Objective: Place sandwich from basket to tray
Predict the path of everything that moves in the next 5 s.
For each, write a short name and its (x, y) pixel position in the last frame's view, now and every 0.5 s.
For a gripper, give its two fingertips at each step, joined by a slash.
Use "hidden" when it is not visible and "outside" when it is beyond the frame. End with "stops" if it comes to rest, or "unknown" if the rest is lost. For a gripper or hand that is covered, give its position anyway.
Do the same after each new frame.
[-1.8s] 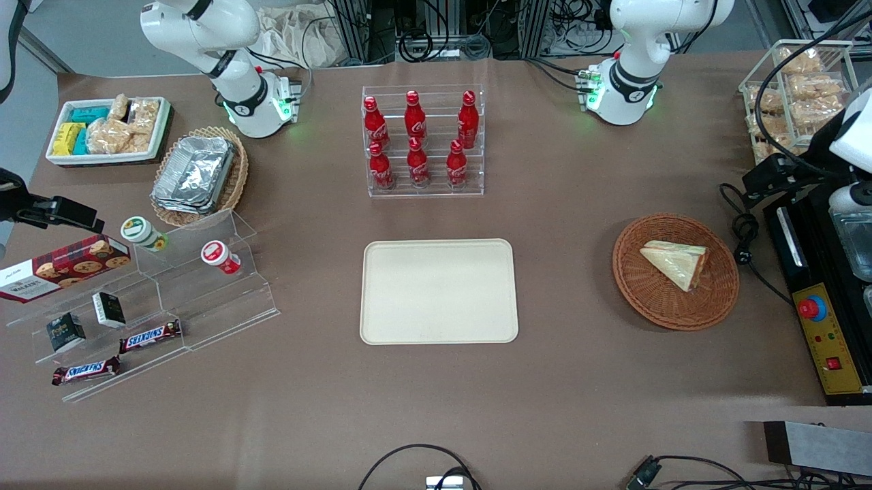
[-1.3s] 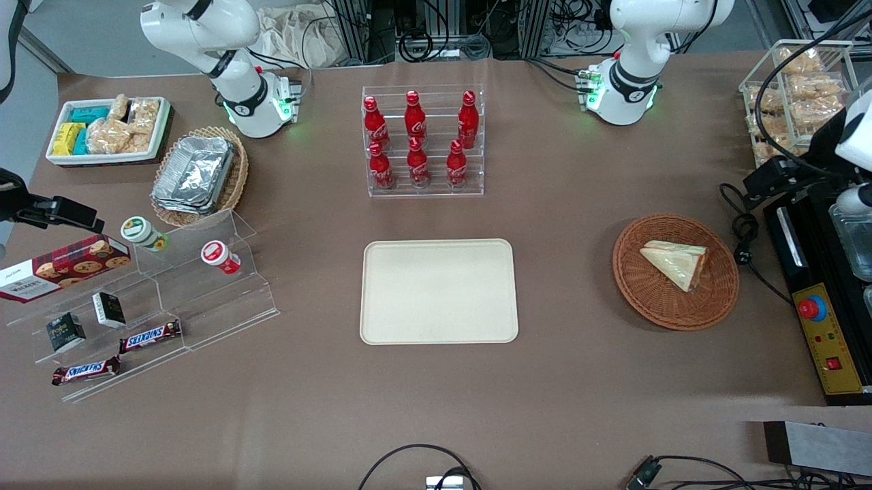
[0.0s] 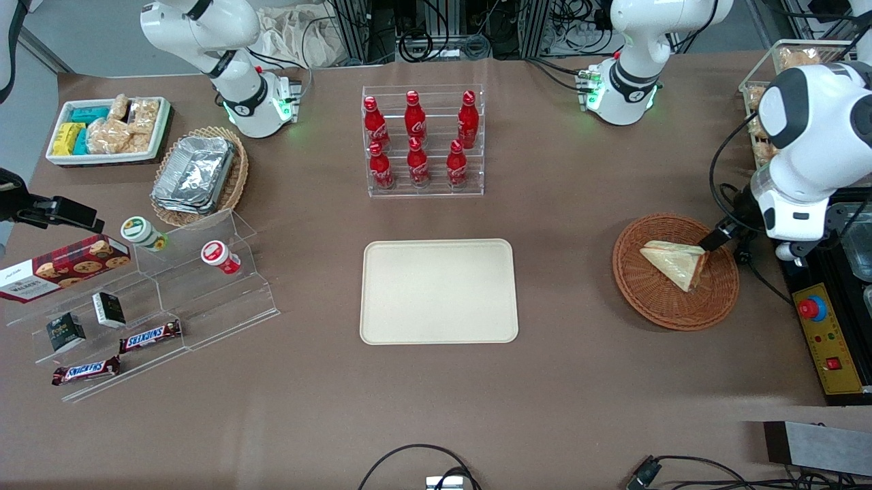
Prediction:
triangular sandwich: (677, 263) (677, 263) (677, 263) (677, 263) (677, 263) (677, 263) (673, 263) (674, 260) (687, 242) (639, 245) (591, 248)
gripper: (703, 246)/(732, 219) (702, 252)/(726, 226) (696, 257)/(718, 233) (696, 263)/(718, 240) (692, 265)/(713, 242) (685, 271)/(705, 248) (682, 267)/(690, 259) (684, 264)/(689, 259) (699, 241)/(705, 239) (670, 230)/(678, 229) (595, 236)/(603, 236)

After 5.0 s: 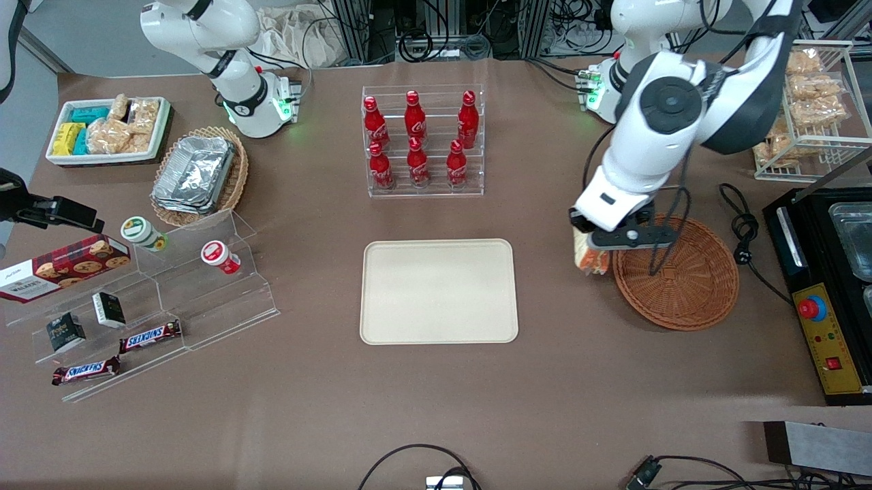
triangular sandwich: (590, 248) (547, 259) (505, 270) (484, 276) stops
gripper: (594, 236)/(602, 236) (535, 253)/(543, 252) (502, 260)/(509, 260) (479, 272)/(486, 272) (473, 279)/(479, 278) (472, 279)/(478, 278) (469, 281)/(486, 280) (458, 282)/(493, 278) (462, 291)/(500, 284) (488, 294)/(529, 282) (557, 303)/(603, 287)

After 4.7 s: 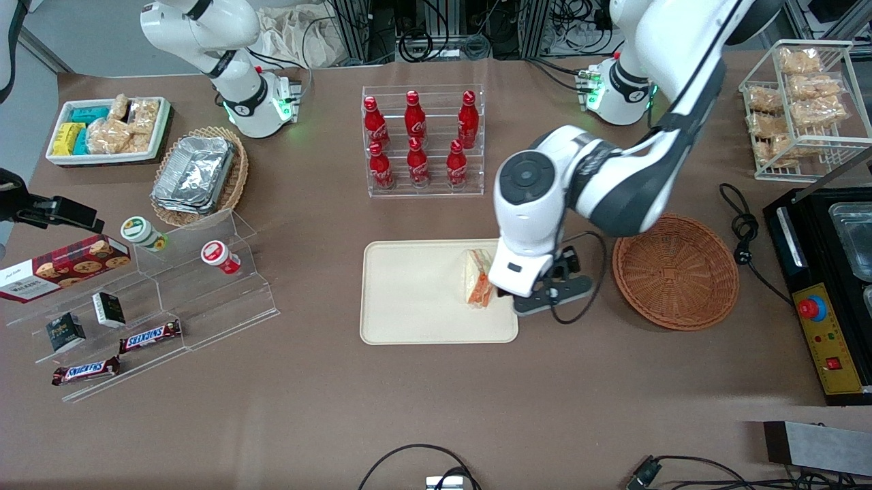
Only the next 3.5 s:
gripper: (518, 296)/(562, 282) (584, 308)/(632, 291) (610, 301)/(660, 287) (668, 286)/(721, 275) (707, 263)/(763, 254) (730, 222)/(790, 216) (752, 194)/(813, 192) (752, 182)/(814, 180)

